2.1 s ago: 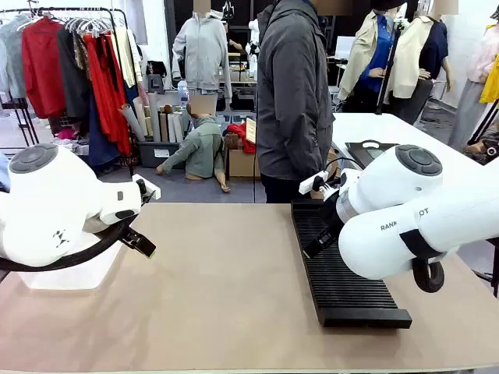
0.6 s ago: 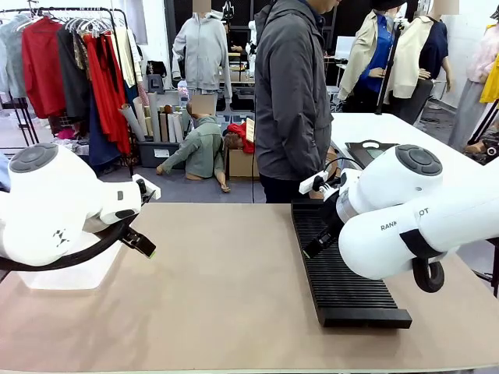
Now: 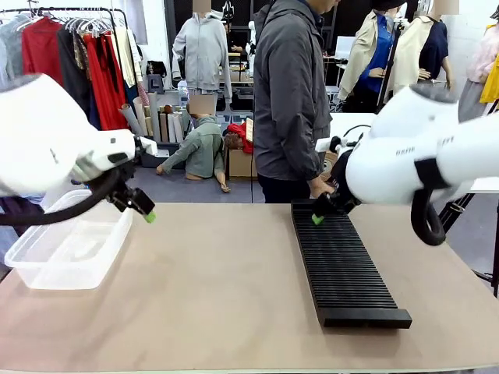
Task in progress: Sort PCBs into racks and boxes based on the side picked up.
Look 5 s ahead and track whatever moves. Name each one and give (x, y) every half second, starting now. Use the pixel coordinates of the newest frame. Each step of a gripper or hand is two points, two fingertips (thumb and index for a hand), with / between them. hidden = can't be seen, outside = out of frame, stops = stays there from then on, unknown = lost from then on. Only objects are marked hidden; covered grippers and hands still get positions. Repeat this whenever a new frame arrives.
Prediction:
black tray with handles: hidden (382, 157) (380, 152) (339, 151) (292, 161) (236, 178) (233, 183) (230, 187) (227, 191) (224, 191) (222, 191)
green circuit board: hidden hidden (382, 156) (326, 157) (266, 164) (211, 179) (209, 181) (207, 183) (207, 184) (211, 178) (215, 172)
green circuit board: hidden hidden (374, 145) (344, 148) (306, 161) (260, 178) (257, 183) (253, 187) (250, 191) (247, 189) (244, 188)
hand on the left: (334, 191)/(330, 199) (401, 171)/(398, 180) (381, 159)/(377, 168) (305, 154)/(302, 164) (236, 158)/(236, 167) (186, 169)/(172, 176) (193, 172)/(180, 176) (201, 175)/(188, 176) (207, 175)/(197, 174) (211, 168)/(209, 165) (215, 161)/(221, 156)
hand on the right: outside (356, 130)/(361, 136) (351, 130)/(359, 132) (349, 136)/(355, 139) (331, 151)/(337, 158) (286, 169)/(290, 179) (281, 174)/(288, 184) (276, 180)/(285, 188) (271, 183)/(282, 191) (267, 181)/(279, 190) (264, 179)/(276, 188)
robot's left gripper: (152, 221)/(127, 210) (147, 190)/(128, 194) (91, 155)/(91, 177) (56, 141)/(62, 168) (61, 142)/(67, 168) stops
robot's right gripper: (344, 211)/(315, 219) (348, 188)/(322, 176) (377, 166)/(373, 136) (422, 173)/(433, 139) (427, 171)/(442, 138) stops

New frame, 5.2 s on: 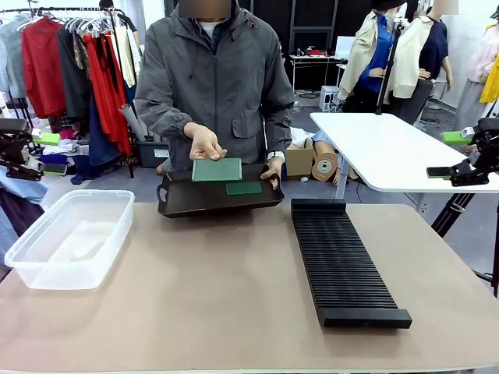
black tray with handles: (221, 191) (220, 193) (220, 193) (222, 193) (225, 193) (228, 194) stops
green circuit board: (217, 170) (217, 172) (217, 173) (221, 176) (227, 180) (233, 185) (240, 185) (246, 188) (249, 190) stops
green circuit board: (243, 188) (243, 190) (243, 190) (246, 191) (249, 193) (253, 195) (255, 195) (257, 195) (257, 194) hidden hidden
hand on the left: (217, 158)/(225, 153) (217, 161)/(225, 155) (217, 161)/(226, 155) (221, 164)/(230, 158) (228, 168)/(236, 162) (234, 172)/(242, 167) (239, 173)/(248, 168) (244, 176)/(252, 170) (248, 178)/(254, 172) stops
hand on the right: (262, 178)/(274, 187) (262, 180)/(274, 190) (262, 179)/(274, 190) (265, 180)/(277, 191) (269, 183)/(281, 193) (274, 185)/(285, 196) (276, 185)/(287, 196) (277, 185)/(288, 196) outside outside outside
robot's right gripper: (428, 172)/(442, 139) (411, 176)/(424, 144) (370, 186)/(380, 158) (349, 189)/(358, 162) (334, 192)/(342, 166) (315, 199)/(322, 176) (297, 201)/(303, 179) (276, 202)/(281, 180) (261, 196)/(263, 175) (256, 194)/(258, 172) (256, 193)/(256, 175)

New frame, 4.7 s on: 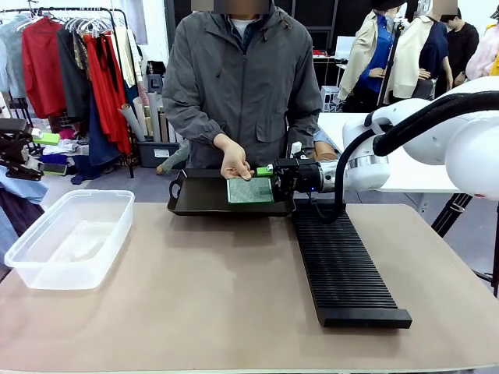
black tray with handles: (231, 192) (230, 192) (229, 192) (229, 192) (229, 192) (228, 191) (224, 190) (219, 188) (216, 190) (212, 192) (212, 186)
green circuit board: hidden hidden (253, 193) (254, 193) (254, 194) (253, 193) (249, 191) (246, 190) (242, 191) (238, 193) (238, 186)
hand on the left: (248, 178)/(253, 173) (247, 178)/(253, 172) (247, 177)/(252, 172) (247, 177)/(252, 172) (247, 178)/(252, 172) (240, 178)/(244, 173) (205, 181)/(204, 180) (169, 183)/(163, 186) (160, 186)/(153, 189) (157, 188)/(150, 191) (157, 182)/(150, 185)
robot's right gripper: (256, 194)/(257, 172) (254, 191)/(255, 177) (254, 186)/(254, 184) stops

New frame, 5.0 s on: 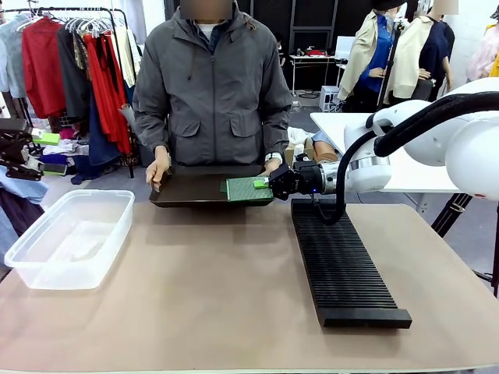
green circuit board: (249, 189) (249, 189) (264, 185) (291, 185) (317, 186) (328, 187) (330, 190) (333, 197) (336, 208) (336, 214) (336, 217)
hand on the right: (260, 175)/(270, 184) (257, 175)/(268, 183) (264, 178)/(273, 187) (264, 179)/(274, 189) stops
robot's right gripper: (254, 186)/(254, 186) (255, 186)/(255, 186) (269, 182)/(269, 182) (297, 174)/(297, 173) (324, 183)/(324, 183) (334, 183)/(335, 183) (335, 186)/(336, 186) (338, 194)/(339, 194) (343, 205)/(343, 205) (341, 215)/(342, 215) (340, 217)/(341, 217)

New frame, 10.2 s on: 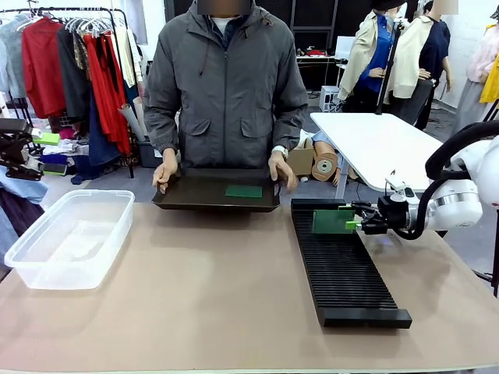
green circuit board: (244, 191) (240, 193) (238, 193) (240, 189) (243, 187) (242, 185) (239, 182) (236, 181) (234, 179) (232, 176) (231, 168)
hand on the right: (274, 178)/(289, 189) (246, 181)/(258, 192) (230, 183)/(244, 191) (235, 184)/(253, 186) (243, 182)/(257, 184) (244, 179)/(256, 182) (241, 179)/(251, 181) (238, 176)/(247, 177) (235, 172)/(243, 172) (232, 167)/(237, 166) (228, 158)/(222, 155)
robot's right gripper: (338, 211)/(345, 224) (338, 212)/(346, 226) (338, 212)/(346, 226) (338, 212)/(346, 226) (338, 212)/(346, 226) (338, 212)/(346, 226) (338, 202)/(347, 215) (335, 185)/(345, 192) (334, 178)/(343, 169) (356, 180)/(370, 154) (367, 183)/(383, 153)

